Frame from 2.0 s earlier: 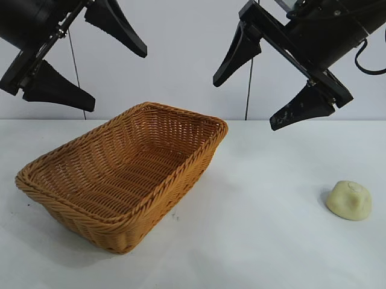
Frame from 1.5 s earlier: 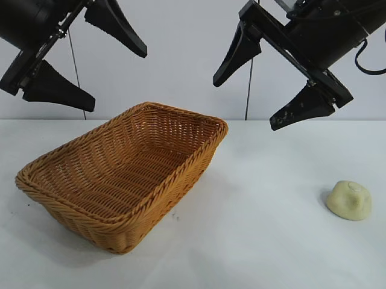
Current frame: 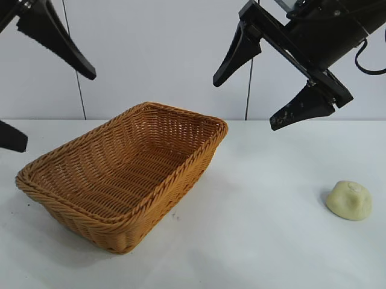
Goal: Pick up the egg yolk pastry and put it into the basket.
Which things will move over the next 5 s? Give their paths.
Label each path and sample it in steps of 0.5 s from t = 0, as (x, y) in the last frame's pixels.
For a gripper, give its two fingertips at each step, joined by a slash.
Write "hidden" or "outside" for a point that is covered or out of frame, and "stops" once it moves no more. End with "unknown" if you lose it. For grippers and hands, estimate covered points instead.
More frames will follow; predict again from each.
wicker basket: (123, 175) (123, 175) (123, 175) (123, 175) (123, 175) (123, 175) (125, 173) (147, 164) (169, 151) (181, 163) (177, 179)
robot's left gripper: (35, 130)/(81, 84) (25, 160)/(77, 110) outside/(46, 128) (20, 201)/(73, 159) (57, 228)/(101, 188) (59, 249)/(100, 211) (68, 233)/(85, 218) (79, 209)/(85, 203) (84, 170)/(91, 166) (98, 168)/(104, 166) (96, 187)/(102, 185)

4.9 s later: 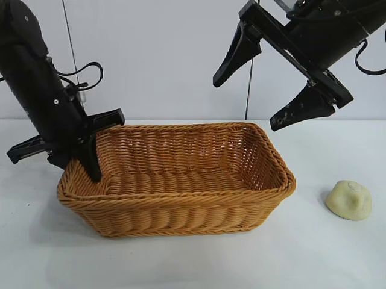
robot's left gripper: (97, 185)/(103, 183) (89, 188)/(113, 180) (78, 163)/(117, 151) (33, 101)/(74, 99) outside/(20, 90) outside outside stops
robot's right gripper: (228, 100)/(264, 127) (228, 100)/(264, 127) (228, 100)/(264, 128) (228, 100)/(264, 128) (228, 100)/(264, 128) (227, 101)/(264, 129) (227, 101)/(264, 129) (228, 101)/(265, 128) (272, 99)/(316, 114) (337, 115)/(384, 124) (337, 162)/(383, 171)

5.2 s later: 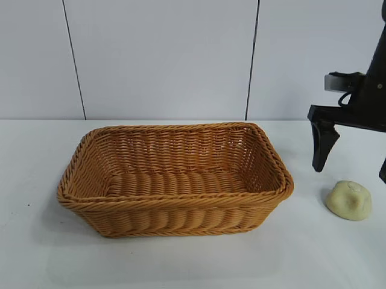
pale yellow egg yolk pastry: (349, 200) (349, 200) (349, 200) (354, 156) (354, 108) (298, 83) (218, 99) (177, 146) (176, 185) stops
robot's right gripper: (334, 181)/(379, 190) (332, 203)/(376, 211) (338, 214)/(371, 220) (352, 202)/(363, 204) (356, 120)/(368, 122) (303, 94)/(314, 95) (199, 96)/(211, 97) (168, 148)/(179, 149) (165, 179)/(186, 179) (166, 149)/(207, 145) (170, 94)/(211, 91)

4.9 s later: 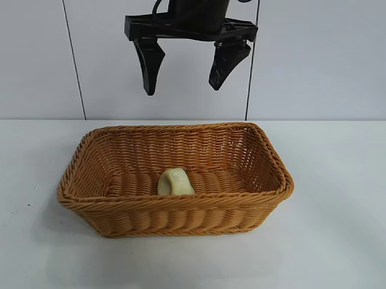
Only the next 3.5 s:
robot's right gripper: (161, 94)/(203, 92) (253, 83)/(291, 81) (338, 79)/(379, 80) (361, 116)/outside outside outside stops

